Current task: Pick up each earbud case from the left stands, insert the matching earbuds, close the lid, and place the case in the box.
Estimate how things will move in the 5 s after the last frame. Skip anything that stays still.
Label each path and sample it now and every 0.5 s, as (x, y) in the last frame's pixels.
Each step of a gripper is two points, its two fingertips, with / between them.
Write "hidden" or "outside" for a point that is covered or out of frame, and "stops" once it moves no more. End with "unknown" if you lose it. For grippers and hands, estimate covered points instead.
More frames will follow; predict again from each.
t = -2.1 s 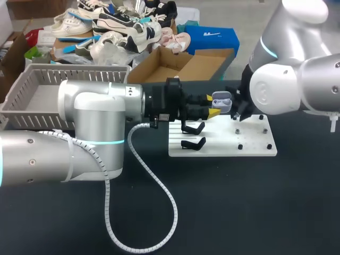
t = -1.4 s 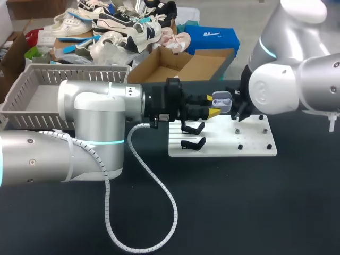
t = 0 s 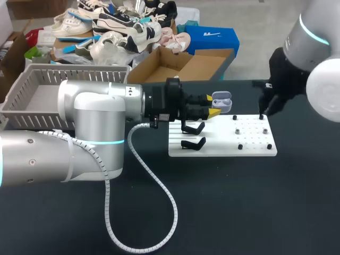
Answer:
robot's right gripper: (263, 113)/(268, 114) (256, 112)/(261, 111) (247, 106)/(252, 104) (234, 100)/(238, 97) (229, 99)/(232, 96) (224, 101)/(228, 98) (221, 102)/(224, 99) (220, 101)/(223, 98) (220, 103)/(224, 100) (218, 104)/(221, 101) (218, 104)/(221, 101)

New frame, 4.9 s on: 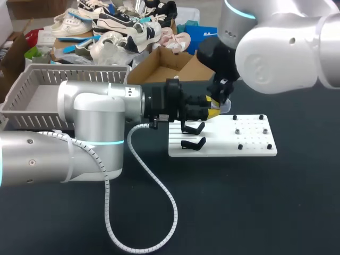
robot's right gripper: (218, 104)/(221, 101) (219, 104)/(222, 101) (219, 105)/(223, 102) (218, 105)/(224, 101) (219, 103)/(225, 98) (220, 97)/(227, 92) (227, 87)/(234, 82) (225, 87)/(232, 83) (222, 89)/(229, 86) (223, 89)/(230, 86) (225, 85)/(231, 82)

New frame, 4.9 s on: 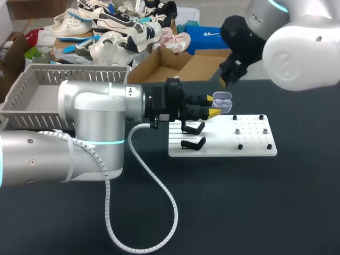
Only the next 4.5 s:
lavender earbud case: (222, 103) (222, 103) (222, 103) (222, 103) (222, 104) (222, 105) (209, 96) (177, 74) (124, 71) (92, 81)
robot's left gripper: (218, 104)/(220, 111) (218, 104)/(220, 111) (218, 104)/(220, 111) (219, 104)/(220, 112) (218, 104)/(220, 111) (218, 104)/(220, 111) (217, 100)/(218, 107) (175, 73)/(177, 81) (119, 67)/(122, 74) (83, 83)/(87, 89)
robot's right gripper: (225, 84)/(232, 81) (221, 87)/(227, 84) (221, 89)/(228, 86) (223, 89)/(230, 86) (223, 91)/(230, 88) (227, 90)/(234, 87) (238, 87)/(247, 84) (255, 98)/(263, 96) (251, 101)/(260, 99) (246, 102)/(255, 101)

